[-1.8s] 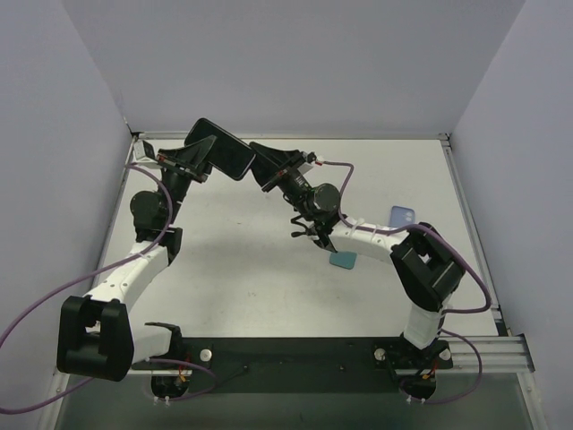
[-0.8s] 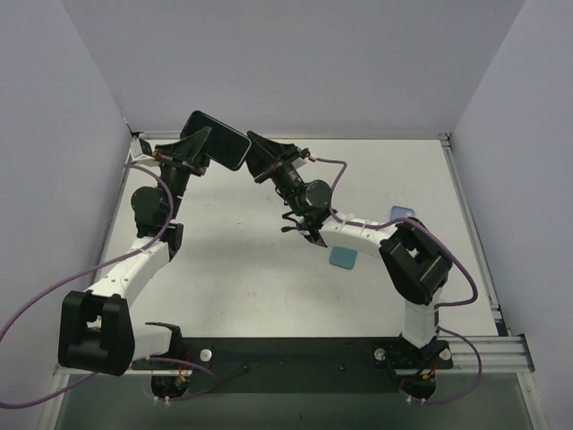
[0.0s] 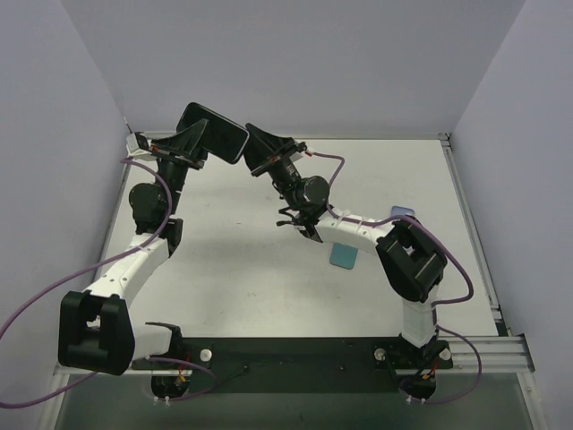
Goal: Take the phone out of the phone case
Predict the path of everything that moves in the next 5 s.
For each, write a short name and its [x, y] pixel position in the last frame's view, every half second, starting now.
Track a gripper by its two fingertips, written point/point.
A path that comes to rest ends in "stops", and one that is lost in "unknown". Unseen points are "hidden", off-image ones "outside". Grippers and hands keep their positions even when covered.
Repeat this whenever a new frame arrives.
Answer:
light blue phone: [213, 133] [208, 128] [206, 125] [205, 124] [202, 120] [202, 118] [209, 114] [216, 112] [240, 133] [260, 151] [260, 151]
black phone case: [213, 133] [208, 128] [206, 125] [205, 124] [202, 120] [202, 118] [209, 114] [216, 112] [240, 133] [260, 151] [260, 151]
robot's left gripper: [208, 120]/[205, 118] [204, 115]/[200, 113] [201, 112]/[197, 110] [200, 111]/[196, 109] [198, 107]/[194, 105] [194, 103]/[189, 101] [203, 99]/[199, 97] [205, 90]/[200, 87] [240, 114]/[236, 111] [262, 137]/[259, 132] [262, 134]/[258, 130]
robot's right gripper: [242, 128]/[238, 131] [238, 122]/[234, 125] [236, 119]/[232, 122] [235, 118]/[231, 121] [234, 115]/[229, 118] [230, 111]/[226, 113] [240, 114]/[236, 116] [242, 109]/[238, 112] [270, 147]/[268, 149] [290, 168]/[289, 169] [288, 166]/[287, 167]

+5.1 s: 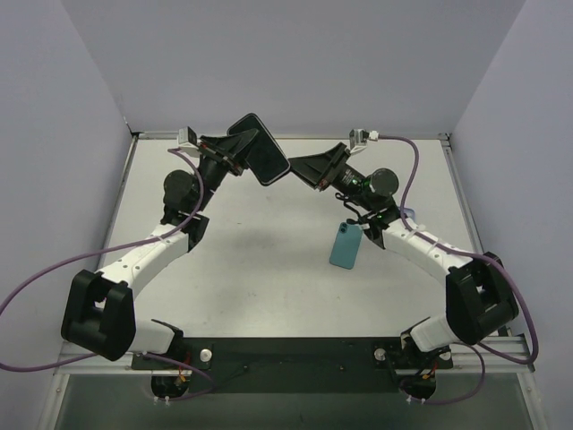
light blue phone: [259, 150] [252, 148] [246, 143] [248, 149] [277, 192] [314, 221] [318, 237] [300, 242] [292, 243] [284, 246] [275, 247]
black phone case: [259, 150] [252, 148] [246, 143] [248, 149] [277, 192] [314, 221] [319, 237] [301, 242] [293, 243] [284, 246] [276, 247]
robot's left gripper: [260, 132]/[256, 128] [255, 127]/[250, 122] [249, 121]/[244, 117] [247, 120]/[242, 116] [276, 182]/[265, 167] [280, 235]/[277, 218] [257, 226]/[276, 220] [252, 266]/[269, 256] [268, 257]/[280, 243] [270, 255]/[280, 241] [263, 258]/[274, 248]
robot's right gripper: [285, 164]/[285, 166] [274, 168]/[274, 169] [263, 163]/[264, 163] [260, 163]/[260, 163] [295, 205]/[296, 206] [326, 226]/[327, 226] [323, 234]/[325, 234] [302, 244]/[304, 243] [293, 248]/[295, 248] [288, 259]/[289, 258] [279, 259]/[280, 259]

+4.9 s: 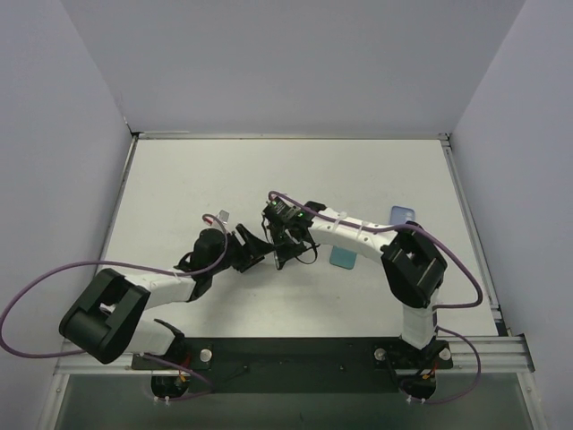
light blue phone: [276, 247] [269, 245] [265, 243] [262, 241] [259, 240] [258, 239] [257, 238] [257, 238] [256, 236] [251, 236] [244, 239]
black phone case: [277, 247] [270, 245] [266, 243] [263, 241] [260, 240] [259, 239] [258, 238] [259, 238] [259, 236] [264, 236] [281, 240]
robot's left gripper: [263, 257]/[274, 246] [256, 263]/[269, 254] [254, 257]/[265, 252] [252, 253]/[262, 250] [254, 250]/[262, 249] [249, 248]/[258, 247] [246, 249]/[255, 247] [250, 248]/[256, 246] [250, 246]/[254, 245] [241, 249]/[245, 248] [235, 246]/[238, 245]
robot's right gripper: [280, 260]/[281, 259] [269, 258]/[271, 257] [265, 256]/[266, 256] [263, 255]/[264, 255] [263, 254]/[265, 253] [260, 252]/[262, 251] [258, 252]/[259, 252] [259, 251]/[260, 251] [259, 250]/[261, 249] [272, 253]/[273, 253] [295, 256]/[296, 256]

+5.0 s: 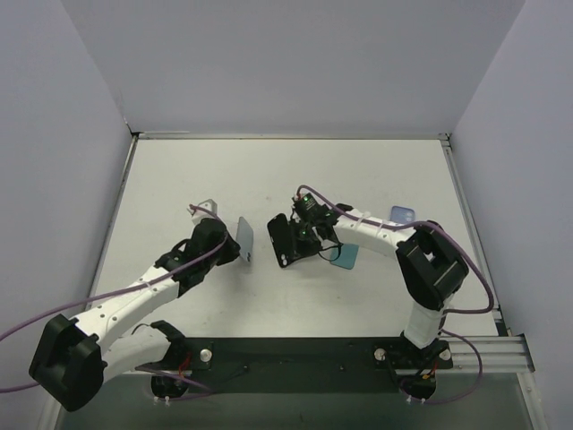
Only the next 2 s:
light blue phone: [244, 239] [244, 237] [250, 224] stops
black phone case: [281, 240] [299, 209] [304, 207] stops
robot's left gripper: [236, 246]/[239, 245] [232, 241]/[235, 239] [238, 233]/[240, 231] [227, 245]/[245, 233] [211, 227]/[235, 216]
robot's right gripper: [293, 256]/[294, 256] [306, 228]/[307, 228] [320, 213]/[344, 220] [356, 224]/[387, 233] [372, 232]/[405, 242]

